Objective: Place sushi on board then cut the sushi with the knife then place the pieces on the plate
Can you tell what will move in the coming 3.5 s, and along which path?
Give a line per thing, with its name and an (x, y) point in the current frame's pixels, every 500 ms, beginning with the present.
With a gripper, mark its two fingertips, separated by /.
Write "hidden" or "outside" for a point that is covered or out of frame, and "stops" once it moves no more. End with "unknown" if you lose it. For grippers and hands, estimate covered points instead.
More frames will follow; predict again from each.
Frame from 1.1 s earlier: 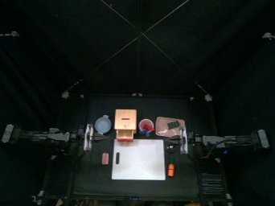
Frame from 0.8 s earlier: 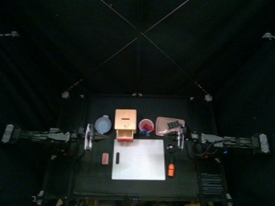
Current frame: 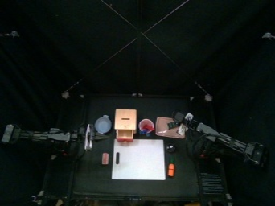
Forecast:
dark green sushi roll: (173, 125) (173, 125) (173, 125) (173, 125) (173, 125) (172, 128) (171, 135) (170, 138)
left gripper: (110, 138)/(110, 136) (110, 137)/(110, 136) (109, 135)/(109, 133) (109, 134)/(109, 132) stops
right gripper: (171, 121)/(168, 131) (170, 121)/(166, 130) (172, 121)/(169, 130) (172, 122)/(170, 129) (172, 122)/(171, 128) (172, 126)/(170, 131) (171, 132)/(169, 137) (171, 136)/(168, 141)

